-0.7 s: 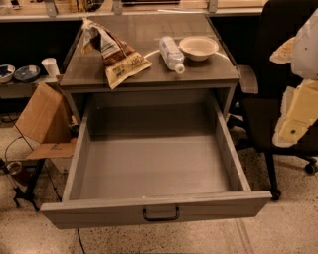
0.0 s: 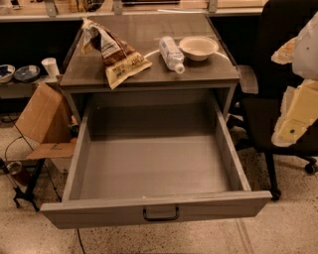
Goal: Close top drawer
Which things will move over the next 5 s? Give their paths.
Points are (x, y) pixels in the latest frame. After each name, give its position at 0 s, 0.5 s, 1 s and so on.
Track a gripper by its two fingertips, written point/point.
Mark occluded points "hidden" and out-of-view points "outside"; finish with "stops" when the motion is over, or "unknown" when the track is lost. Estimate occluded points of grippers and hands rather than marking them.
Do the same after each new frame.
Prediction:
robot gripper with yellow fingers: (273, 60)/(278, 142) (258, 98)/(260, 156) (244, 136)/(242, 170) (235, 156)/(235, 176) (225, 175)/(228, 182) (216, 194)/(219, 202) (210, 213)/(214, 220) (205, 225)/(210, 231) (204, 231)/(209, 237) (208, 227)/(213, 235) (221, 218)/(224, 230)

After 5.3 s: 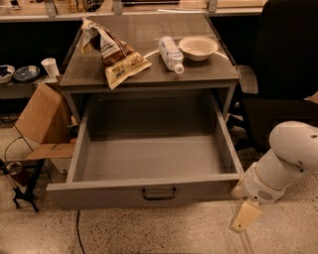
gray drawer with black handle: (154, 143) (152, 130) (152, 126) (152, 126) (152, 121) (151, 115) (151, 112) (151, 109) (150, 102) (150, 100) (149, 99)
robot gripper with yellow fingers: (233, 193)/(235, 229) (225, 159)/(220, 210) (216, 151)/(210, 192) (206, 157)/(203, 174) (202, 156)/(202, 163) (202, 151)/(202, 158) (200, 142)/(196, 155) (198, 133)/(191, 153) (201, 117)/(185, 157) (196, 116)/(180, 157) (192, 115)/(175, 155)

